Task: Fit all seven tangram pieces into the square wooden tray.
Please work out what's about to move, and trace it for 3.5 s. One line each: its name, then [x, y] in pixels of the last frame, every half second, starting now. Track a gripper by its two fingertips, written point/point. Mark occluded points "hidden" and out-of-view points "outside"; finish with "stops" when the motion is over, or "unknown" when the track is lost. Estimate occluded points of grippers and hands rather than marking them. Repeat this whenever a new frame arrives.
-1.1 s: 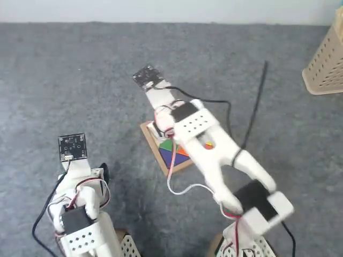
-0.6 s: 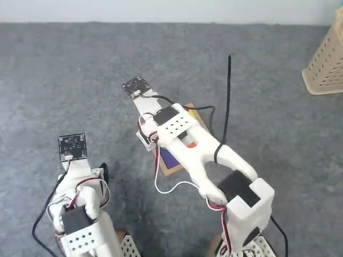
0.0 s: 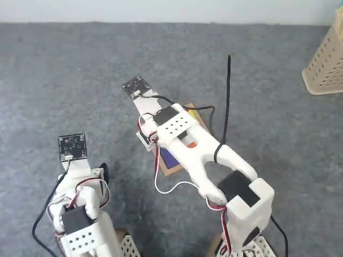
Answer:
right gripper: [160, 129]/[163, 127] [160, 129]/[163, 127] [177, 122]/[180, 120] [193, 114]/[197, 113] [222, 104]/[226, 103] [239, 108]/[243, 107] [236, 134]/[240, 132] [233, 160]/[236, 157]

